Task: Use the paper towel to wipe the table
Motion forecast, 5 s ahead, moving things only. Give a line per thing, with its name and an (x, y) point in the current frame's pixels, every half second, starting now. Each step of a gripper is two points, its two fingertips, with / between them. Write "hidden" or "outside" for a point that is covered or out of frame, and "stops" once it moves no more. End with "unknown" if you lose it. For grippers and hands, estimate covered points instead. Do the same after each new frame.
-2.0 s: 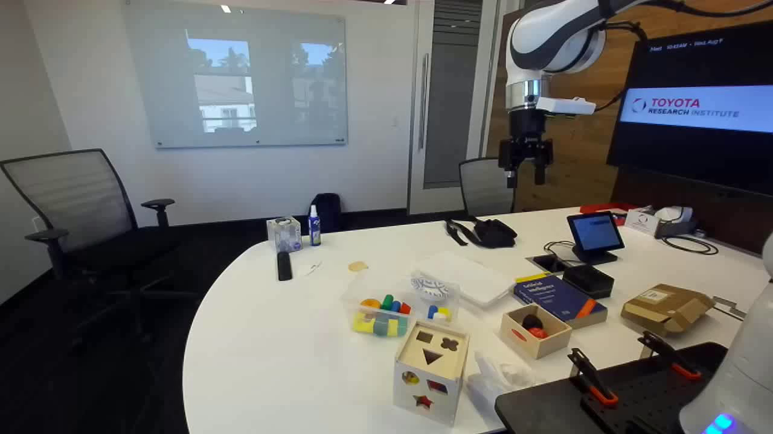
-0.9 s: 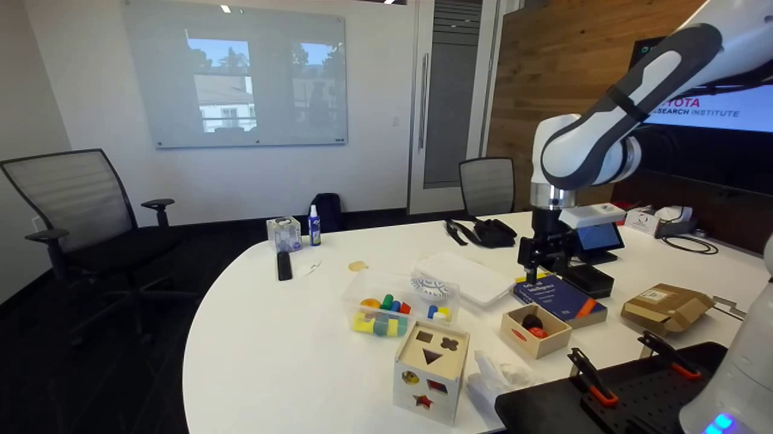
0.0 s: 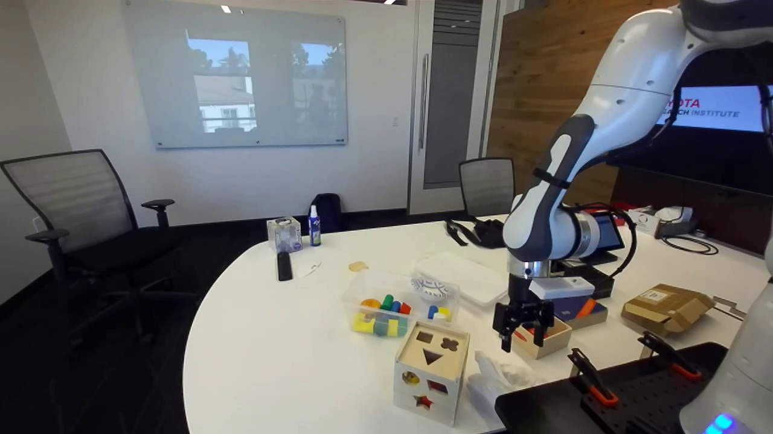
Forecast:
white paper towel: (501, 386) (501, 386) (501, 386) (501, 388) (504, 380) (510, 366) (503, 350) (491, 340) stops
gripper: (536, 344)/(507, 349) (527, 356)/(499, 362) (514, 367)/(488, 373) (502, 381)/(490, 384) (496, 379)/(496, 379) (497, 348)/(497, 348) (489, 332)/(489, 332) (478, 321)/(478, 321) (470, 328)/(469, 328) (479, 325)/(479, 325) (476, 322)/(476, 322)

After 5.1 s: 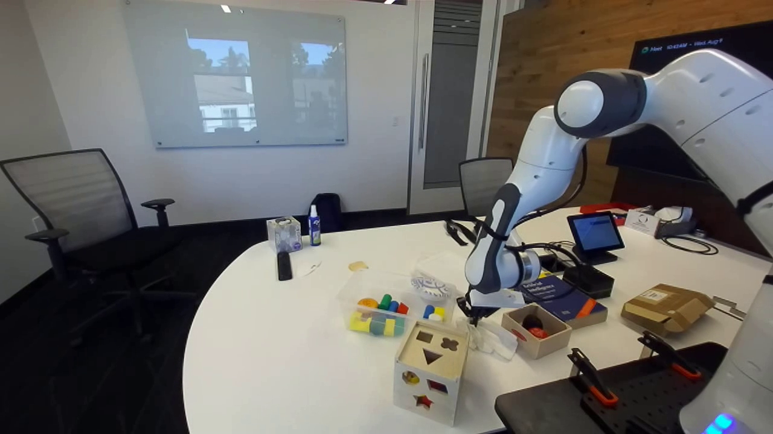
white paper towel: (488, 339) (492, 339) (496, 340) (483, 349) (487, 354) (499, 346) (487, 361) (495, 363) (501, 358) (494, 367) (500, 370)
gripper: (474, 324)/(473, 324) (471, 328)/(470, 328) (484, 325)/(484, 325) (466, 333)/(466, 333) (470, 340)/(470, 340) (484, 332)/(484, 332) (464, 345)/(463, 345) (478, 351)/(478, 351) (486, 338)/(486, 338) (467, 353)/(467, 353) (481, 357)/(481, 357)

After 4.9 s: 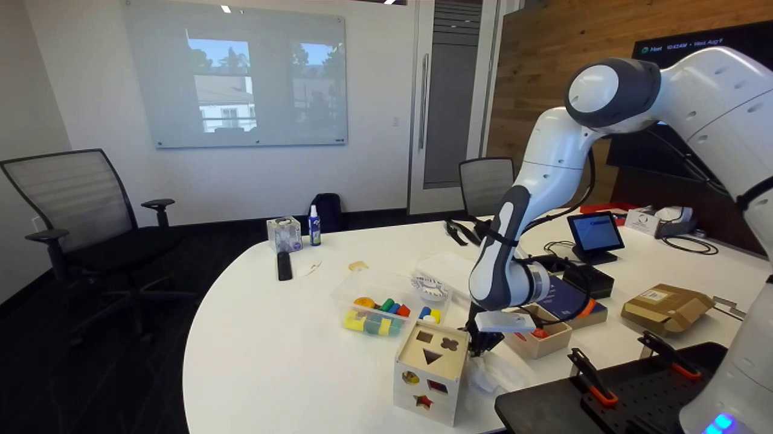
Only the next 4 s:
white paper towel: (496, 374) (510, 360) (506, 363) (499, 373) (492, 388) (488, 400) stops
gripper: (474, 360)/(474, 360) (497, 344)/(496, 344) (488, 346)/(488, 346) (484, 350)/(484, 350) (481, 373)/(481, 373) (485, 380)/(484, 381) (494, 369)/(476, 372) (500, 341)/(472, 344) unknown

